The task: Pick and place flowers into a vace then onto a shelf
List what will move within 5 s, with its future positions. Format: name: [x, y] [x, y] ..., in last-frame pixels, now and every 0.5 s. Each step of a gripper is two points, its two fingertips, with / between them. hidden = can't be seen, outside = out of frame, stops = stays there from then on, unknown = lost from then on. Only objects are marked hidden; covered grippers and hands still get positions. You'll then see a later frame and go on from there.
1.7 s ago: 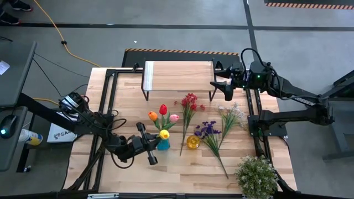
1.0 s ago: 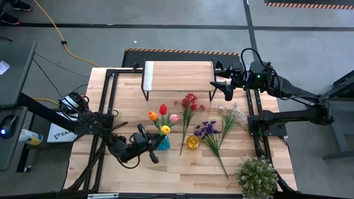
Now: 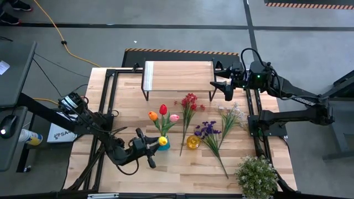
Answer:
yellow tulip: [163, 142] [164, 143] [172, 139] [173, 142] stops
robot's left gripper: [163, 137]/[164, 141] [160, 136]/[164, 144] [150, 139]/[154, 148] [146, 141]/[151, 149] [146, 141]/[151, 149] [146, 141]/[151, 149] [144, 146]/[147, 155] [140, 151]/[143, 160] stops
robot's right gripper: [210, 83]/[213, 74] [210, 83]/[213, 74] [210, 86]/[212, 77] [216, 102]/[217, 94] [222, 117]/[225, 112] [222, 121]/[228, 117] [220, 127]/[228, 123] [224, 126]/[233, 123] [227, 127]/[237, 125] [221, 131]/[230, 131] [222, 126]/[231, 127]

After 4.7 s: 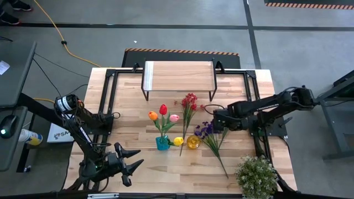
white flower bunch: [230, 122] [230, 122] [230, 122] [229, 122] [227, 122] [225, 122] [226, 120] [230, 115] [233, 109] [236, 91] [232, 78]
robot's right gripper: [222, 130]/[232, 130] [221, 124]/[231, 125] [224, 124]/[233, 125] [225, 125]/[234, 126] [223, 125]/[232, 125] [225, 123]/[228, 123] [227, 121]/[228, 121] [232, 116]/[232, 116] [233, 111]/[233, 111] [234, 94]/[234, 94] [232, 76]/[232, 76]

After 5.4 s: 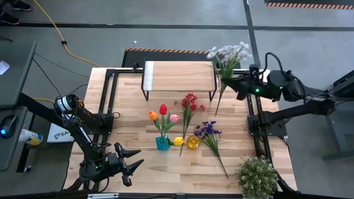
white flower bunch: [227, 70] [225, 82] [223, 95] [214, 107] [208, 111] [206, 113] [204, 115] [202, 118] [202, 120] [202, 122] [200, 123]
robot's right gripper: [222, 79]/[222, 79] [218, 92]/[218, 92] [216, 103]/[216, 103] [209, 113]/[209, 113] [203, 119]/[203, 119] [203, 119]/[203, 118] [199, 121]/[199, 121] [198, 124]/[198, 124] [196, 128]/[197, 127] [196, 129]/[196, 128] [195, 135]/[197, 130]

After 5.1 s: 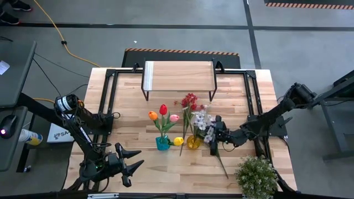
robot's right gripper: [197, 134]/[198, 129] [208, 136]/[209, 131] [219, 149]/[220, 146] [220, 148]/[221, 145] [223, 149]/[225, 146] [220, 143]/[223, 141] [216, 148]/[219, 145] [216, 148]/[219, 145] [215, 148]/[218, 146] [214, 145]/[218, 142] [219, 142]/[220, 141]

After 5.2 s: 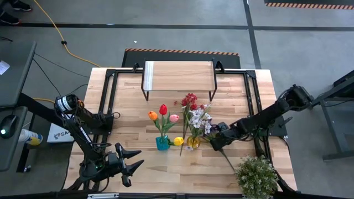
purple flower bunch: [214, 140] [220, 133] [227, 126] [227, 122] [223, 119] [221, 109] [227, 96] [236, 103] [238, 113] [234, 125] [230, 134]
robot's right gripper: [220, 141]/[220, 141] [224, 138]/[224, 138] [237, 128]/[237, 128] [234, 124]/[234, 124] [228, 124]/[228, 124] [224, 116]/[224, 116] [225, 105]/[225, 105] [229, 107]/[229, 107] [238, 125]/[238, 125] [235, 137]/[235, 137] [219, 134]/[219, 134]

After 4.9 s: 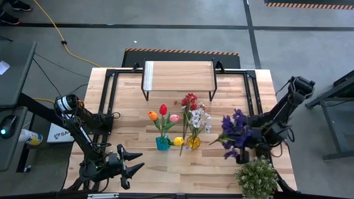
purple flower bunch: [232, 134] [220, 137] [206, 135] [202, 134] [198, 132] [195, 134] [193, 139] [191, 144] [189, 147] stops
robot's left gripper: [142, 154]/[144, 164] [143, 157]/[144, 167] [144, 163]/[144, 173] [145, 164]/[144, 174] [145, 164]/[144, 174] [145, 164]/[144, 174] [145, 164]/[144, 174] [145, 164]/[144, 174] [145, 164]/[144, 174] [145, 165]/[144, 175] [145, 170]/[143, 180]
robot's right gripper: [222, 135]/[222, 135] [211, 135]/[211, 135] [201, 135]/[201, 135] [199, 132]/[199, 132] [197, 131]/[197, 131] [196, 133]/[196, 133] [195, 138]/[196, 136] [195, 143]/[195, 139] [197, 149]/[197, 145] [207, 148]/[206, 146] [219, 141]/[219, 139]

